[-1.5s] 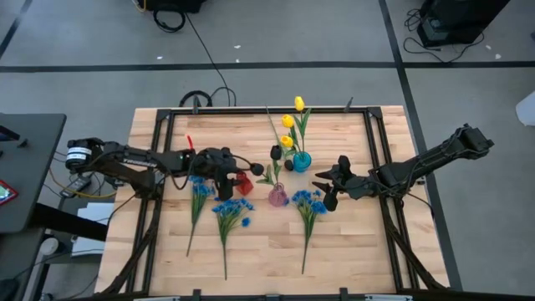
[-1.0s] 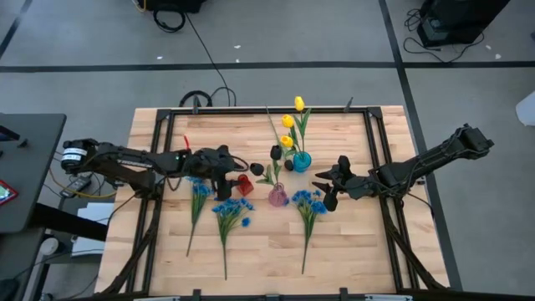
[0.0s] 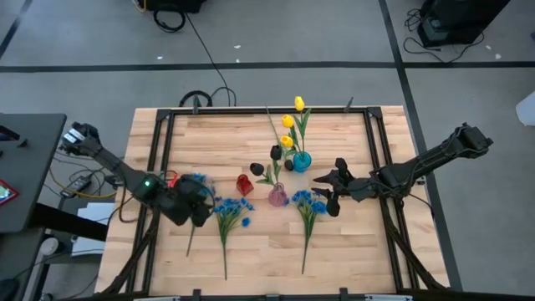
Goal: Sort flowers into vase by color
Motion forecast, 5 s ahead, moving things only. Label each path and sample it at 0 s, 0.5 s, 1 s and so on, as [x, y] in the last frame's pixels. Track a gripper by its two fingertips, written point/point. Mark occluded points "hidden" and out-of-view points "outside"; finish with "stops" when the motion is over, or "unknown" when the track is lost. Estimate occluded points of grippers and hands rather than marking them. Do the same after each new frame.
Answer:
blue flower bunch: [198, 203] [198, 203] [198, 203] [198, 203] [198, 200] [202, 188] [212, 173] [225, 166] [238, 159] [231, 152] [228, 151]
robot's left gripper: [207, 198]/[213, 205] [200, 217]/[207, 224] [189, 215]/[198, 221] [188, 215]/[201, 222] [190, 214]/[197, 217] [192, 202]/[195, 203] [211, 173]/[213, 175] [220, 159]/[222, 162] [248, 161]/[249, 165] [236, 159]/[237, 163] [241, 160]/[242, 163]
robot's right gripper: [311, 189]/[314, 180] [314, 194]/[315, 185] [322, 188]/[322, 179] [322, 190]/[322, 180] [322, 189]/[322, 180] [322, 189]/[322, 180] [322, 188]/[322, 179] [322, 183]/[322, 174] [321, 180]/[321, 171] [321, 176]/[321, 167] [320, 173]/[321, 164]

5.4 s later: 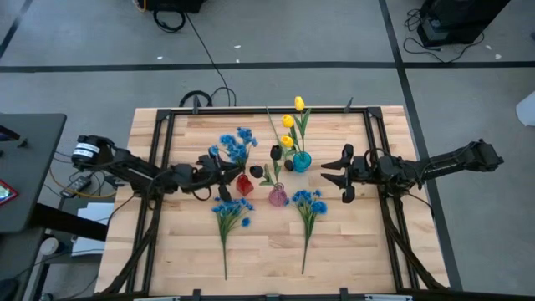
blue flower bunch: [237, 153] [246, 160] [252, 163] stops
robot's left gripper: [245, 164]/[246, 167] [249, 171]/[250, 174] [248, 172]/[250, 177] [245, 167]/[248, 178] [238, 182]/[242, 194] [236, 208]/[242, 218] [231, 229]/[239, 234] [231, 229]/[240, 232] [225, 238]/[235, 240] [217, 235]/[229, 237] [217, 234]/[232, 237]
robot's right gripper: [320, 174]/[321, 166] [320, 176]/[320, 168] [320, 175]/[320, 167] [320, 176]/[320, 167] [320, 175]/[320, 167] [320, 175]/[320, 166] [320, 181]/[319, 172] [320, 181]/[319, 172] [321, 186]/[320, 177] stops

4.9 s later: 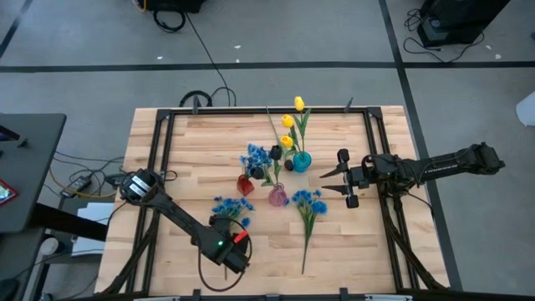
blue flower bunch: [229, 225] [230, 222] [231, 220] [227, 199] [223, 175] [225, 174] [227, 179] [230, 184] [222, 176] [210, 166] [218, 163]
robot's left gripper: [215, 234]/[232, 237] [220, 236]/[230, 238] [222, 233]/[227, 234] [208, 201]/[211, 203] [207, 184]/[210, 186] [194, 157]/[197, 159] [198, 144]/[201, 147] [223, 167]/[224, 171] [218, 165]/[218, 169] [222, 158]/[222, 162] [234, 157]/[234, 161]
robot's right gripper: [321, 187]/[320, 177] [321, 186]/[320, 177] [321, 186]/[320, 177] [322, 182]/[320, 172] [320, 166]/[320, 157] [314, 165]/[314, 157] [314, 152]/[316, 145] [315, 149]/[317, 142] [316, 146]/[318, 140] stops

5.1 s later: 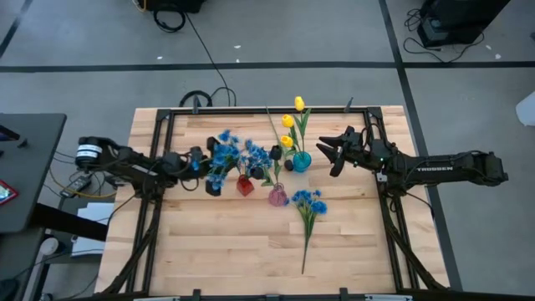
blue flower bunch: [221, 163] [237, 166] [248, 172] stops
robot's left gripper: [238, 159]/[238, 163] [246, 164]/[246, 167] [251, 171]/[251, 174] [250, 171]/[251, 176] [243, 167]/[244, 180] [234, 165]/[236, 179] [232, 164]/[234, 177] [231, 163]/[234, 175] [222, 151]/[227, 163] [222, 146]/[226, 157] [212, 145]/[217, 156]
robot's right gripper: [316, 144]/[319, 137] [316, 144]/[318, 138] [315, 146]/[317, 140] [315, 146]/[317, 140] [314, 147]/[317, 141] [312, 152]/[315, 147] [317, 156]/[320, 151] [321, 143]/[325, 139] [318, 133]/[323, 129] [313, 121]/[318, 118] [306, 112]/[310, 109]

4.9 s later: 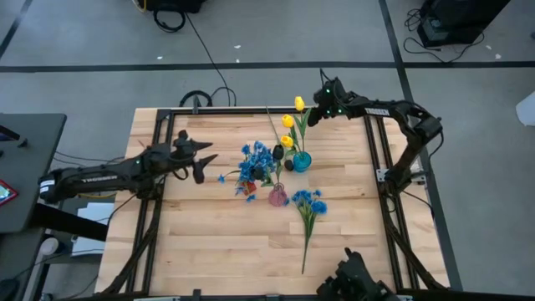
blue vase with yellow tulips: [298, 140] [298, 140] [298, 140] [298, 140] [297, 140] [297, 140] [297, 141] [297, 141] [296, 142] [296, 142] [313, 141]
robot's right gripper: [307, 115]/[312, 112] [296, 109]/[301, 106] [280, 117]/[284, 114] [275, 125]/[278, 121] [272, 128]/[276, 124] [271, 130]/[274, 127] [272, 133]/[275, 129] [273, 134]/[278, 130] [273, 139]/[277, 135] stops

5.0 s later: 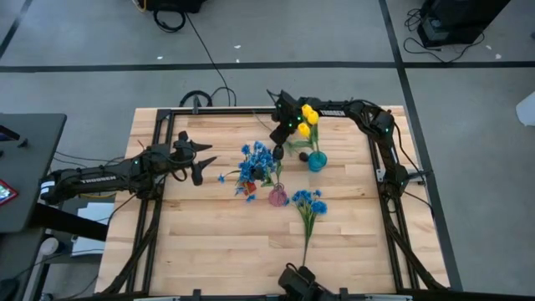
black tulip: [285, 141] [281, 133] [276, 124] [271, 115] [266, 104] [262, 99] [268, 110] [287, 143] [306, 177] [306, 213] [302, 233]
robot's left gripper: [213, 146]/[217, 157] [213, 148]/[217, 159] [213, 148]/[217, 159] [213, 147]/[217, 158] [213, 147]/[217, 157] [213, 148]/[217, 158] [213, 147]/[217, 158] [217, 153]/[218, 164] [220, 168]/[218, 179] [226, 189]/[225, 201] [230, 213]/[229, 226]
robot's right gripper: [277, 138]/[277, 138] [268, 125]/[268, 125] [266, 116]/[267, 116] [262, 111]/[262, 110] [256, 101]/[256, 100] [251, 90]/[251, 89] [252, 95]/[252, 94] [267, 131]/[267, 131] [286, 178]/[286, 177] [300, 204]/[300, 203] [290, 230]/[290, 229]

